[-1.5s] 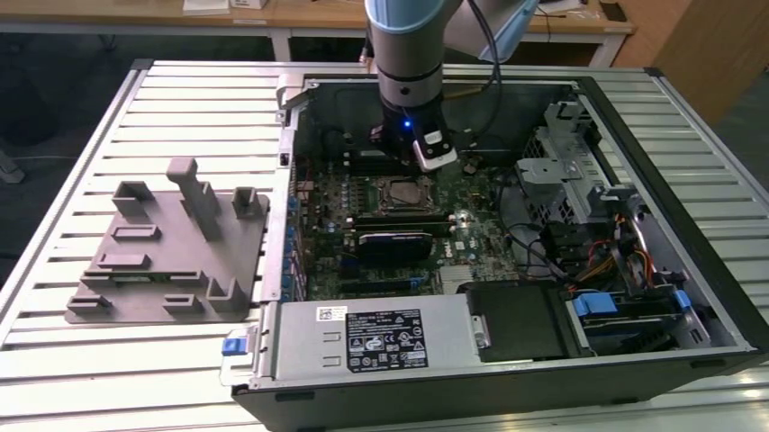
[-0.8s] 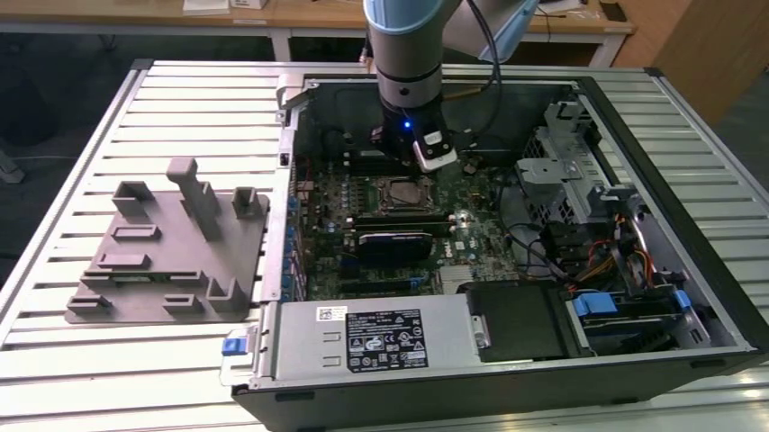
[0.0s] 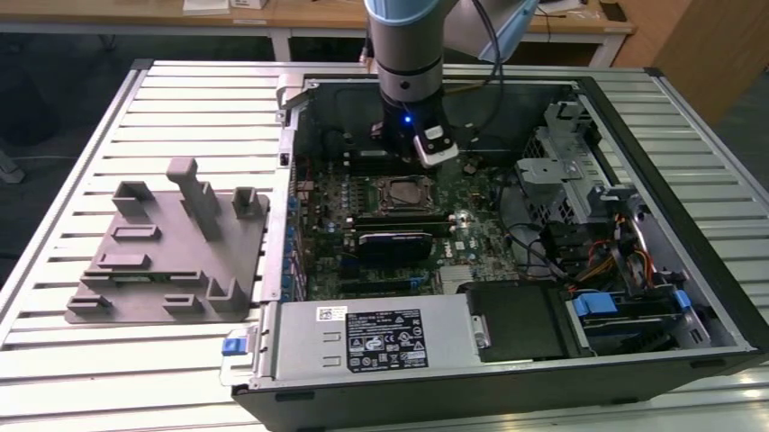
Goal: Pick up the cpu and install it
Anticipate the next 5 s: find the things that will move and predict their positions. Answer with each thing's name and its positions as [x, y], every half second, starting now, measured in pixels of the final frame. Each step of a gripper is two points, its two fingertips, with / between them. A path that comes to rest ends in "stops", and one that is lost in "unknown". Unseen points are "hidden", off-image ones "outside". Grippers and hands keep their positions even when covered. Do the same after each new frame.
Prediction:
gripper: [415, 174]/[414, 174] [415, 170]/[415, 170] [415, 170]/[415, 170] [415, 174]/[415, 174] [414, 180]/[413, 180] [413, 185]/[412, 185] [413, 187]/[412, 187] [413, 190]/[412, 190] [411, 192]/[411, 192] stops

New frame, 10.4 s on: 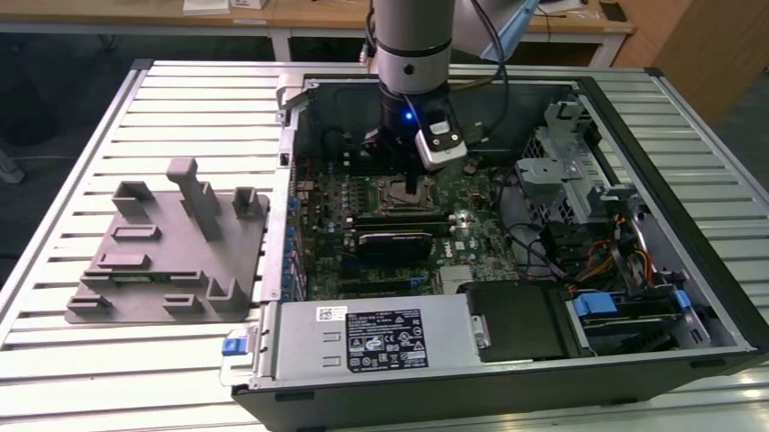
gripper: [411, 195]/[410, 195] [411, 199]/[411, 199] [412, 203]/[411, 203] [408, 204]/[408, 204] [404, 206]/[404, 206] [401, 209]/[401, 209] [401, 210]/[400, 210] [401, 210]/[400, 210] [399, 209]/[398, 209] [396, 212]/[396, 211] [393, 214]/[393, 214]

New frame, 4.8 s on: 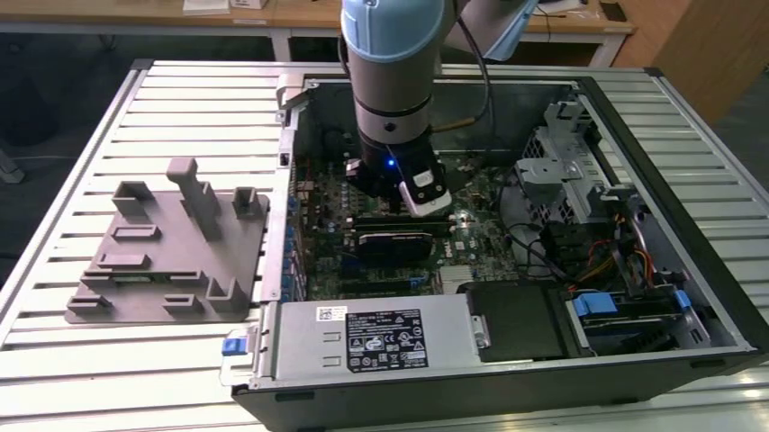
gripper: [395, 213]/[394, 213] [391, 216]/[390, 216] [389, 216]/[389, 216] [387, 215]/[386, 215] [385, 215]/[384, 215] stops

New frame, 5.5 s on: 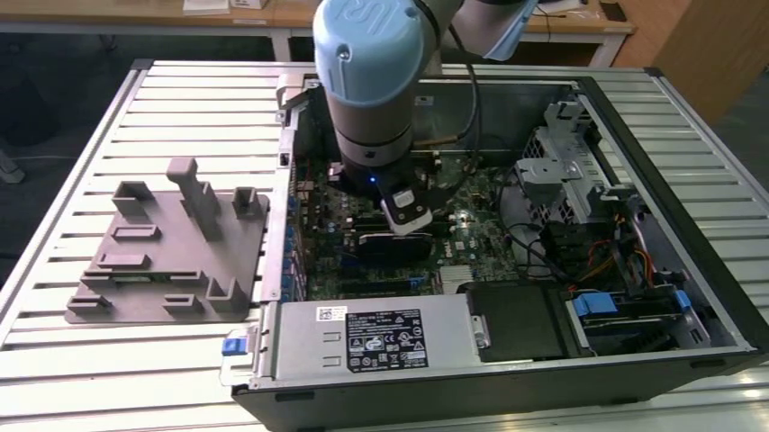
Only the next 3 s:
gripper: [380, 208]/[379, 208] [380, 208]/[380, 208] [386, 211]/[385, 211] [391, 209]/[390, 209] [395, 207]/[395, 207] [399, 206]/[399, 206] [402, 205]/[402, 205]

